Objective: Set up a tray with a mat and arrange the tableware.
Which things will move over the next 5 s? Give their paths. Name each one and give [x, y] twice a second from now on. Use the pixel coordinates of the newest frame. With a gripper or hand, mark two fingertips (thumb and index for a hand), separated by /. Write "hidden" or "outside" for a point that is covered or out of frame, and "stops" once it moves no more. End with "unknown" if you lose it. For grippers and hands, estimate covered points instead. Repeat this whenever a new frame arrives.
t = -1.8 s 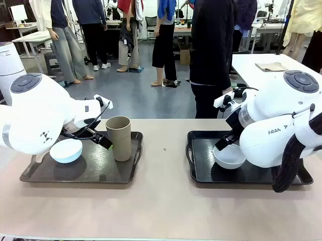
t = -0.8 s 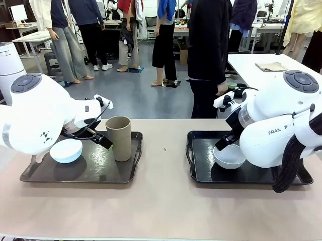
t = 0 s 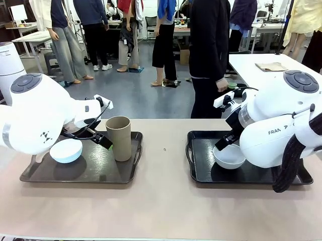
beige cloth mat: [272, 67] [272, 67] [272, 67] [272, 67] [269, 53] [264, 38] [252, 34] [224, 40] [195, 49] [167, 57] [135, 60]
hand on the left: [226, 88]/[220, 91] [229, 91]/[222, 95] [239, 84]/[232, 89] [254, 62]/[252, 67] [258, 56]/[257, 61] [257, 45]/[258, 49] [244, 33]/[245, 37] [215, 36]/[213, 42] [189, 45]/[186, 49] [165, 52]/[162, 56] [133, 54]/[130, 58]
hand on the right: outside outside outside [259, 61]/[265, 64] [258, 46]/[266, 47] [254, 30]/[262, 29] [250, 27]/[255, 27] [231, 29]/[234, 33] [206, 35]/[207, 41] [176, 42]/[175, 47] [142, 45]/[141, 50]
robot's left gripper: [110, 148]/[94, 137] [94, 146]/[72, 135] [91, 158]/[68, 146] [81, 124]/[66, 130] [51, 100]/[43, 117] [36, 90]/[40, 117] [37, 92]/[42, 120] [46, 88]/[52, 115] stops
robot's right gripper: [235, 136]/[218, 148] [243, 134]/[223, 146] [273, 153]/[249, 166] [311, 160]/[294, 155] outside outside outside outside outside stops

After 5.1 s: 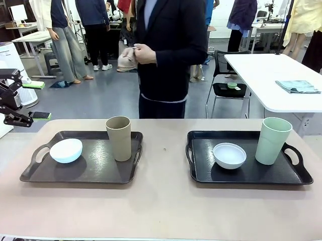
beige cloth mat: [128, 60] [113, 72] [97, 84] [90, 88] [83, 92] [79, 92] [80, 87] [80, 82] [82, 85] [83, 90] [84, 88]
hand on the left: [125, 54]/[122, 58] [107, 67]/[104, 70] [89, 79]/[85, 81] [81, 83]/[76, 86] [73, 87]/[68, 90] [69, 85]/[64, 88] [69, 71]/[64, 74] [69, 58]/[65, 61] [75, 58]/[72, 62] [81, 61]/[80, 66] [76, 61]/[73, 65]
hand on the right: [134, 45]/[133, 50] [121, 54]/[122, 60] [106, 67]/[110, 73] [98, 70]/[102, 75] [90, 72]/[95, 77] [87, 76]/[91, 82] [92, 84]/[93, 91] [96, 91]/[96, 101] [91, 78]/[91, 88] [84, 59]/[85, 70] [86, 59]/[86, 67]
robot's left gripper: [44, 88]/[50, 116] [44, 88]/[50, 116] [44, 88]/[50, 116] [44, 88]/[50, 116] [44, 88]/[50, 116] [44, 88]/[50, 116] [27, 84]/[16, 102] [13, 90]/outside [12, 90]/outside [59, 116]/[34, 120] [55, 120]/[31, 125]
robot's right gripper: outside outside outside outside outside outside outside [204, 97]/[196, 106] [216, 82]/[209, 84] [166, 102]/[157, 121] [144, 126]/[141, 136]

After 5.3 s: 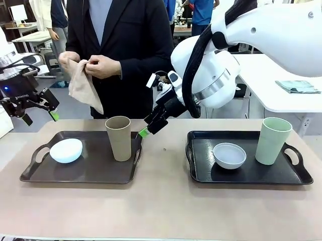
light blue bowl: [66, 151] [66, 151] [66, 151] [66, 151] [66, 151] [66, 151] [66, 151] [67, 151] [66, 146] [64, 138] [46, 112]
tall brown cup: [119, 139] [119, 139] [119, 139] [119, 139] [116, 140] [113, 141] [112, 142] [112, 143] [111, 140] [111, 135] [103, 107]
beige cloth mat: [84, 86] [64, 78] [72, 80] [67, 85] [79, 90] [88, 94] [87, 94] [82, 91] [80, 81] [82, 68] [85, 70]
hand on the left: [72, 61]/[69, 65] [31, 42]/[22, 44] [34, 32]/[26, 35] [58, 35]/[53, 37] [66, 46]/[63, 50] [70, 56]/[69, 60] [66, 58]/[63, 60] [52, 52]/[48, 53] [40, 40]/[37, 43] [31, 27]/[31, 32] [29, 31]/[29, 37]
hand on the right: [88, 60]/[86, 66] [101, 74]/[97, 79] [103, 76]/[101, 82] [77, 49]/[79, 55] [73, 51]/[74, 57] [72, 55]/[74, 61] [76, 59]/[78, 64] [87, 51]/[88, 57] [99, 38]/[98, 44] [108, 25]/[106, 32] [114, 30]/[113, 35]
robot's left gripper: [56, 120]/[32, 125] [56, 129]/[32, 131] [56, 140]/[31, 140] [57, 145]/[34, 143] [63, 146]/[40, 145] [72, 147]/[51, 148] [67, 151]/[50, 151] [64, 153]/[55, 153] [60, 152]/[59, 152] [59, 149]/[58, 149] [30, 110]/[28, 110]
robot's right gripper: [146, 123]/[141, 135] [144, 129]/[139, 141] [137, 136]/[134, 148] [127, 132]/[124, 144] [121, 136]/[118, 148] [115, 136]/[112, 148] [111, 141]/[108, 149] [112, 139]/[109, 150] [110, 144]/[109, 146] [114, 137]/[111, 148] [104, 102]/[100, 115]

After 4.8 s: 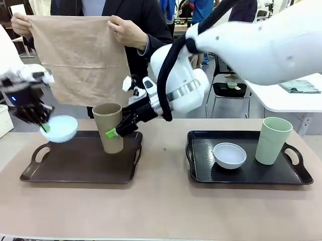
light blue bowl: [59, 129] [34, 97] [37, 103] [36, 103] [36, 103] [36, 103] [36, 103] [36, 103] [36, 103] [42, 117] [49, 135]
tall brown cup: [109, 128] [96, 87] [97, 88] [97, 88] [97, 87] [97, 87] [97, 87] [97, 87] [97, 87] [103, 103] [110, 123]
beige cloth mat: [81, 60] [88, 90] [87, 130] [83, 150] [82, 157] [81, 160] [80, 164] stops
hand on the left: [29, 19]/[30, 25] [28, 57]/[28, 64] [22, 124]/[24, 129] [14, 162]/[14, 169] [32, 149]/[32, 155] [57, 123]/[57, 129] [82, 97]/[81, 102] [81, 115]/[82, 119] [88, 118]/[86, 122] [94, 118]/[91, 124] [100, 119]/[97, 124]
hand on the right: [111, 18]/[108, 24] [120, 57]/[121, 62] [126, 127]/[134, 130] [125, 160]/[128, 168] [127, 144]/[128, 152] [130, 116]/[129, 123] [132, 87]/[131, 93] outside [150, 112]/[153, 117] outside outside
robot's left gripper: [46, 130]/[45, 130] [21, 99]/[20, 99] [24, 105]/[23, 105] [24, 105]/[23, 105] [24, 105]/[23, 105] [24, 105]/[23, 105] [24, 105]/[23, 105] [24, 105]/[23, 105] [24, 105]/[23, 105] [26, 110]/[25, 110] [42, 147]/[41, 147]
robot's right gripper: [109, 123]/[106, 134] [99, 81]/[94, 94] [100, 85]/[95, 99] [99, 85]/[95, 98] [99, 85]/[95, 98] [99, 85]/[95, 98] [99, 85]/[95, 98] [99, 85]/[95, 98] [99, 85]/[95, 98] [102, 90]/[98, 104] [113, 133]/[114, 147]

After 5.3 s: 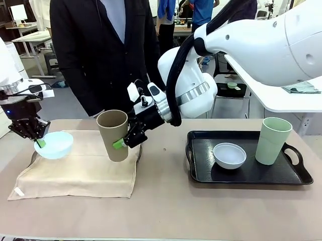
light blue bowl: [53, 145] [60, 150] [65, 154] [65, 155] stops
tall brown cup: [114, 135] [113, 138] [113, 141] [114, 143] [115, 145] [117, 147] [120, 149] stops
teal cloth mat: [297, 87] [297, 87] [297, 87] [297, 87] [297, 87] [297, 87] [297, 87] [297, 87] [297, 87] [285, 78] [272, 67]
hand on the left: [103, 119]/[100, 125] outside outside outside [223, 114]/[215, 118] [232, 111]/[224, 115] [239, 108]/[230, 111] [240, 106]/[233, 109] [245, 103]/[238, 107] outside outside
hand on the right: outside outside outside outside outside outside [279, 78]/[283, 80] [282, 86]/[293, 85] [284, 86]/[295, 87] [283, 77]/[292, 81] [281, 67]/[287, 72]
robot's left gripper: [42, 146]/[41, 146] [50, 151]/[49, 151] [55, 156]/[54, 156] [60, 154]/[54, 155] [64, 154]/[47, 154] [63, 152]/[43, 152] [47, 139]/[25, 139] [39, 110]/[17, 107] [37, 111]/[16, 107] [37, 111]/[16, 107] [40, 111]/[19, 109]
robot's right gripper: [112, 131]/[113, 146] [107, 137]/[109, 152] [112, 138]/[114, 152] [113, 142]/[115, 157] [116, 141]/[116, 155] [122, 141]/[122, 153] [135, 145]/[136, 157] [158, 107]/[148, 117] [157, 110]/[147, 120] [156, 108]/[147, 119] [187, 100]/[173, 106]

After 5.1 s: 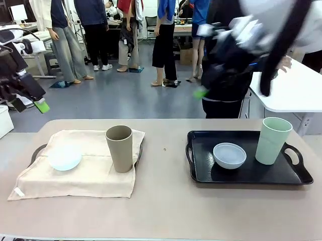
teal cloth mat: [269, 65] [269, 53] [269, 41] [255, 45] [239, 51] [233, 58] [242, 66] [252, 72] [255, 74] [257, 76] [258, 77]
hand on the left: outside outside [271, 37]/[267, 43] [248, 40]/[246, 46] [226, 46]/[225, 51] [219, 53]/[218, 59] [226, 61]/[225, 67] [237, 67]/[235, 73] [240, 68]/[238, 75] stops
hand on the right: [281, 65]/[286, 71] [278, 47]/[284, 53] [275, 30]/[281, 35] [268, 30]/[265, 36] [255, 34]/[247, 38] [247, 39]/[239, 44] [256, 46]/[248, 50] [267, 51]/[259, 56] [274, 53]/[264, 58] [279, 55]/[269, 59] [283, 56]/[272, 60]
robot's left gripper: [45, 112]/[24, 111] [54, 113]/[34, 114] [40, 67]/[33, 90] [36, 63]/[33, 90] [32, 63]/[31, 91] stops
robot's right gripper: [212, 95]/[196, 98] [250, 92]/[233, 89] [291, 107]/[288, 84] [298, 105]/[301, 78] [308, 105]/[318, 76] [305, 105]/[312, 75] stops

